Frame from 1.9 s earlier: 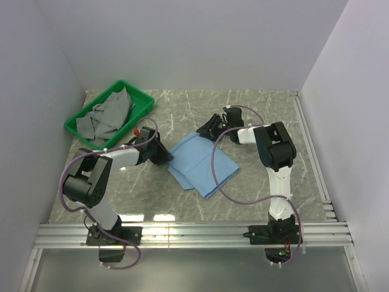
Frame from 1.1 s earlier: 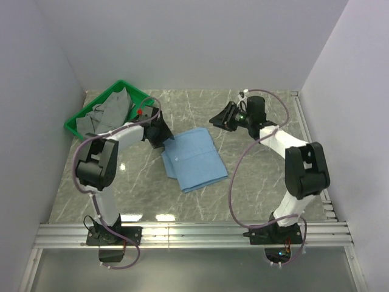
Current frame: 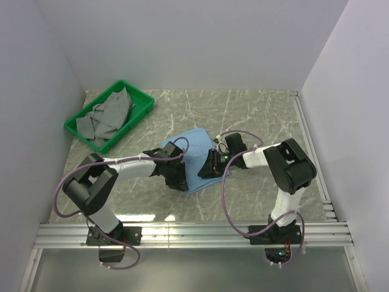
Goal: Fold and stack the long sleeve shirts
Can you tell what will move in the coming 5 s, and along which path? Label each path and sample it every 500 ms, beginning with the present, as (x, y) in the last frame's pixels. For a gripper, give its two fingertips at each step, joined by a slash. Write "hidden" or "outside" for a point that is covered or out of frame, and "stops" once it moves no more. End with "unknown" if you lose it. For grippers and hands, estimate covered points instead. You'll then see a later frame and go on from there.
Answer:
robot's left gripper: (184, 190)/(187, 190) (186, 191)/(189, 190) (179, 184)/(188, 183) (176, 158)/(182, 155) (171, 163)/(178, 158) (183, 172)/(191, 170) (180, 187)/(188, 186) (166, 174)/(180, 170) (169, 168)/(180, 164) (166, 138)/(179, 136) (151, 149)/(166, 139)
robot's right gripper: (199, 175)/(202, 177) (220, 171)/(222, 174) (218, 145)/(221, 148) (196, 144)/(200, 147) (211, 143)/(214, 147) (212, 163)/(215, 165) (215, 176)/(219, 178) (228, 168)/(234, 169) (229, 176)/(229, 176) (188, 189)/(191, 189) (212, 152)/(220, 152)

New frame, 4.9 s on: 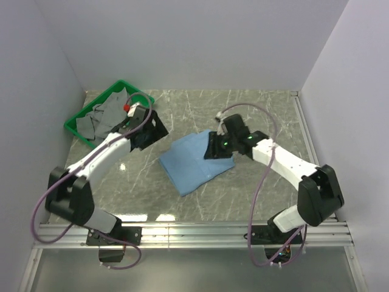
blue long sleeve shirt: (197, 162) (197, 162) (195, 160) (188, 157) (188, 157) (188, 157) (186, 156) (185, 155) (185, 155) (200, 147) (216, 138)
robot's left gripper: (151, 144)/(166, 134) (162, 178)/(175, 169) (167, 165)/(173, 162) (148, 151)/(166, 147) (187, 160)/(204, 169) (204, 176)/(213, 188) (208, 179)/(208, 179) (207, 174)/(207, 174) (207, 177)/(207, 177) (209, 173)/(217, 178) (183, 168)/(195, 172)
robot's right gripper: (205, 158)/(213, 157) (228, 155)/(235, 157) (223, 167)/(225, 167) (213, 165)/(223, 167) (237, 149)/(250, 158) (247, 154)/(258, 166) (244, 157)/(253, 170) (221, 159)/(228, 171) (202, 153)/(208, 165) (204, 157)/(204, 157) (221, 146)/(221, 146)

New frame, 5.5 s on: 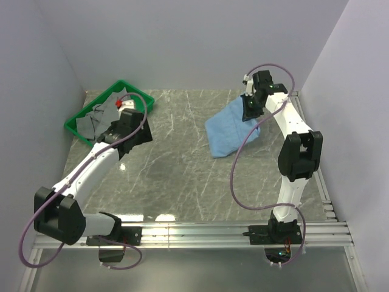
blue long sleeve shirt: (233, 128) (271, 122) (263, 132) (246, 139) (244, 139) (242, 140) (230, 150) (226, 153) stops
robot's left gripper: (130, 140)/(148, 135) (128, 143)/(146, 139) (127, 143)/(144, 139) (126, 143)/(144, 138) (126, 143)/(143, 138) (126, 142)/(143, 138) (133, 143)/(150, 139) (169, 143)/(181, 138) (190, 145)/(196, 142) (190, 149)/(190, 149) (187, 150)/(189, 149)
robot's right gripper: (244, 120)/(244, 120) (281, 101)/(281, 101) (245, 136)/(245, 136) (226, 148)/(229, 140) (202, 144)/(208, 139) (226, 151)/(229, 151) (209, 162)/(211, 162) (202, 161)/(206, 161) (240, 153)/(244, 156) (248, 163)/(250, 167) (249, 148)/(252, 153)

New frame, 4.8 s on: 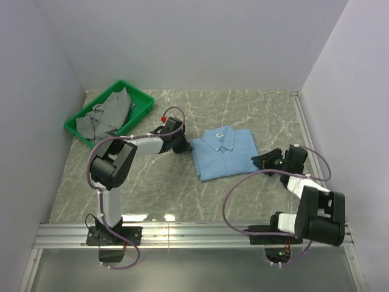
blue long sleeve shirt: (226, 154) (226, 154) (226, 154) (224, 154) (223, 153) (221, 153) (221, 153) (221, 153) (221, 153) (221, 153) (211, 155)
robot's left gripper: (190, 149)/(190, 149) (183, 147)/(190, 143) (191, 146)/(197, 143) (194, 145)/(194, 145) (191, 145)/(191, 145) (178, 148)/(189, 142) (140, 126)/(159, 116) (113, 142)/(134, 133) stops
robot's right gripper: (252, 158)/(253, 161) (239, 155)/(243, 160) (232, 159)/(237, 164) (232, 159)/(237, 164) (227, 163)/(231, 168) (230, 153)/(237, 163) (232, 170)/(238, 181) (227, 166)/(231, 176) (230, 155)/(241, 165) (246, 148)/(257, 155) (240, 149)/(246, 152)

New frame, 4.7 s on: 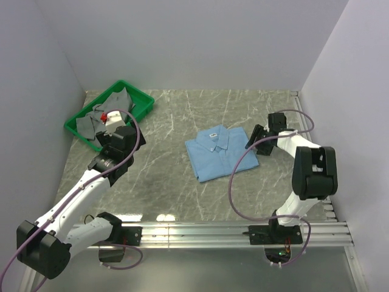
blue long sleeve shirt: (221, 153) (196, 158) (157, 168) (157, 171) (146, 179) (138, 185) (137, 186) (126, 187) (112, 188) (104, 189) (104, 189)
robot's left gripper: (114, 141)/(136, 133) (115, 141)/(137, 133) (127, 145)/(147, 137) (157, 150)/(176, 144) (147, 167)/(163, 156) (129, 161)/(148, 151) (155, 178)/(170, 175) (143, 181)/(153, 180) (130, 176)/(134, 177) (125, 167)/(140, 167) (111, 180)/(120, 163)
robot's right gripper: (246, 147)/(256, 152) (220, 159)/(224, 160) (180, 175)/(189, 175) (210, 158)/(222, 160) (216, 163)/(227, 165) stops

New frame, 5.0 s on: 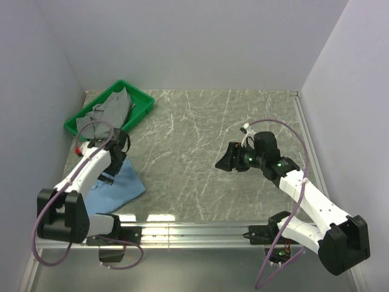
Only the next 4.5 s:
blue long sleeve shirt: (104, 189) (102, 186) (93, 182) (92, 182) (93, 182) (91, 185) (89, 188) stops
robot's left gripper: (109, 181)/(118, 164) (102, 190)/(104, 174) (86, 183)/(97, 169) (98, 159)/(109, 146) (113, 172)/(125, 161) (112, 189)/(123, 175) (94, 160)/(108, 140) (30, 185)/(51, 167) (19, 207)/(41, 186) (19, 208)/(37, 187)
robot's right gripper: (216, 165)/(226, 164) (216, 165)/(226, 165) (215, 166)/(225, 166) (215, 167)/(225, 167) (216, 166)/(226, 166) (217, 166)/(226, 166) (234, 144)/(248, 145) (298, 145)/(321, 152) (299, 158)/(321, 164) (295, 158)/(318, 163)

